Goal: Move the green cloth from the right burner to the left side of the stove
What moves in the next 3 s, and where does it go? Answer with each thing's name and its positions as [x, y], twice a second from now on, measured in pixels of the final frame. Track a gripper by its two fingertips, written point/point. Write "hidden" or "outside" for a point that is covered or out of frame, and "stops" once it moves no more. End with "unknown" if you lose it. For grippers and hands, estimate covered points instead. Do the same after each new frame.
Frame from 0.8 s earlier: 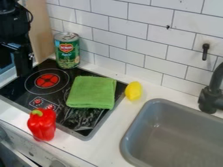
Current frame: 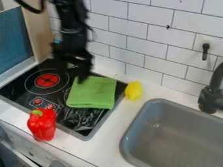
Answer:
green cloth: [92, 93] [92, 93] [92, 93] [85, 92] [60, 91] [21, 94] [21, 93]
black robot gripper: [60, 74]/[81, 82] [79, 81]/[99, 88] [81, 92]/[99, 98] [71, 95]/[89, 102] [44, 94]/[60, 101] [4, 96]/[20, 102] [3, 92]/[18, 99]

